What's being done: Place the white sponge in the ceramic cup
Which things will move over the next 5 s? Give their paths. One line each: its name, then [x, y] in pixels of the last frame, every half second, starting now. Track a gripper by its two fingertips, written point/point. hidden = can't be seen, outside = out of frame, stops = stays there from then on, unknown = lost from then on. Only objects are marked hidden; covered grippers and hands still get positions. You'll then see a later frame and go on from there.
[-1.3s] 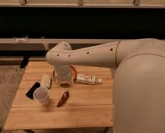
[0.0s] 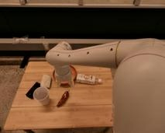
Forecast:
robot's right gripper: [58, 88]/[74, 86] [58, 88]/[74, 86] [58, 88]/[74, 86] [48, 83]/[63, 80] [33, 80]/[49, 77] [29, 83]/[44, 79] [31, 82]/[45, 79] [33, 82]/[46, 78] [35, 82]/[48, 79] [38, 82]/[50, 79] [44, 80]/[47, 79]

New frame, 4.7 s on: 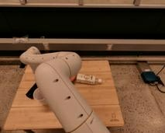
white sponge: hidden hidden [42, 79] [41, 77] [39, 76] [39, 78] [38, 82] [37, 87] [38, 90] [39, 91] [40, 91]
robot's right gripper: [41, 81]/[50, 79] [45, 79]/[46, 79] [42, 78]/[43, 78] [39, 76]/[40, 75] [37, 72]/[39, 72] [38, 72]/[39, 72] [37, 78]/[38, 77] [34, 83]/[35, 83] [32, 88]/[38, 85] [27, 92]/[44, 84] [26, 92]/[46, 83]

